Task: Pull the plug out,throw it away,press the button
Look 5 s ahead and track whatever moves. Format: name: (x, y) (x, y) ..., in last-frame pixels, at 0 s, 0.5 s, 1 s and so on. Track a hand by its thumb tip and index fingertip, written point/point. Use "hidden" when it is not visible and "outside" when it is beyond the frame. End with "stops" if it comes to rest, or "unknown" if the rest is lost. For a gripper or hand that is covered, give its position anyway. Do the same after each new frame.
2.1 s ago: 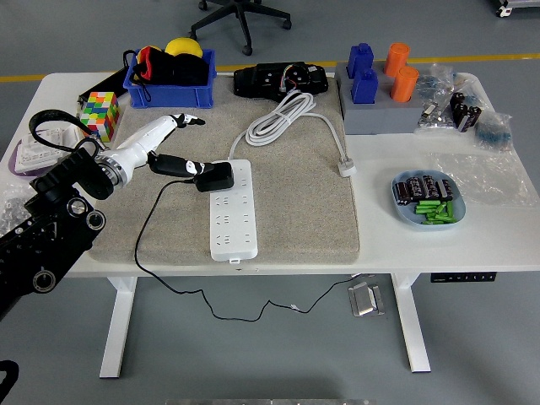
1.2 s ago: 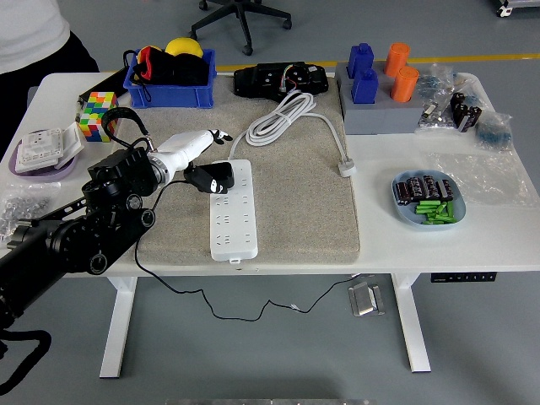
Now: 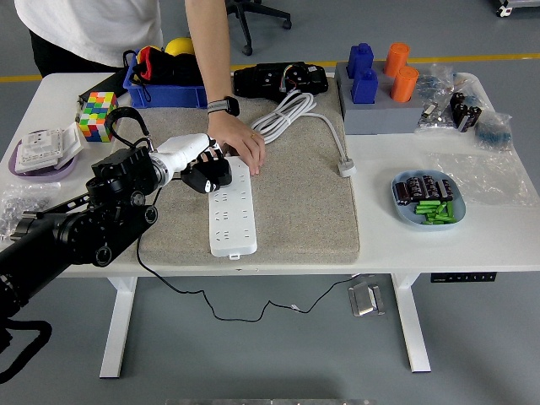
black power adapter plug: (212, 174) (218, 166) (189, 148) (162, 167) (156, 170) stops
white and black robot hand: (217, 187)/(222, 158) (223, 180)/(228, 150) (195, 161)/(197, 132) (171, 181)/(169, 151) (172, 179)/(163, 133) (169, 133)/(137, 92) (102, 150)/(74, 112) (81, 154)/(54, 118) (110, 156)/(88, 120) (155, 153)/(143, 116) (195, 155)/(201, 130)
human hand on the left: outside outside (12, 11)/(9, 15) (23, 30)/(26, 34) (20, 34)/(24, 37) (18, 34)/(23, 36) (18, 33)/(23, 36) (19, 35)/(24, 38) stops

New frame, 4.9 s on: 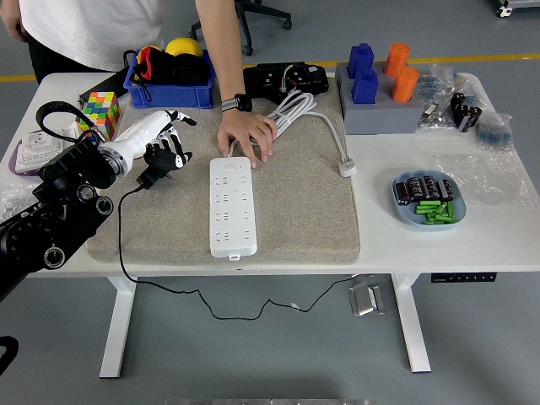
white and black robot hand: (191, 154)/(196, 123) (211, 156)/(224, 157) (227, 168)/(239, 163) (217, 170)/(228, 165) (219, 173)/(230, 166) (198, 142)/(211, 133) (129, 111)/(128, 86) (89, 120)/(55, 87) (54, 109)/(20, 93) (57, 114)/(21, 93) (55, 106)/(16, 82)
human hand with wristwatch on the right: (224, 155)/(253, 167) (224, 155)/(253, 167) (224, 155)/(253, 167) (224, 155)/(254, 167) (225, 155)/(255, 167) (225, 156)/(255, 168) (177, 80)/(205, 85) outside outside outside outside
human hand on the left: (19, 38)/(24, 41) (19, 37)/(24, 40) (19, 37)/(24, 40) (19, 38)/(24, 41) (20, 39)/(25, 42) (19, 33)/(24, 36) (12, 30)/(13, 35) outside outside outside outside

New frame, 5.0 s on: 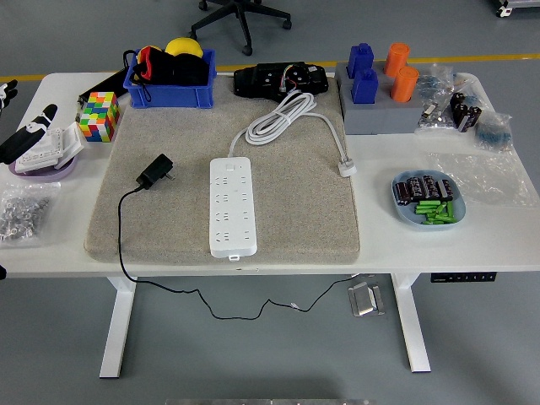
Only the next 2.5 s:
white and black robot hand: (55, 106)/(16, 82) (47, 101)/(8, 76) (60, 108)/(24, 83) (62, 103)/(26, 77) (59, 100)/(25, 73) (56, 97)/(22, 70)

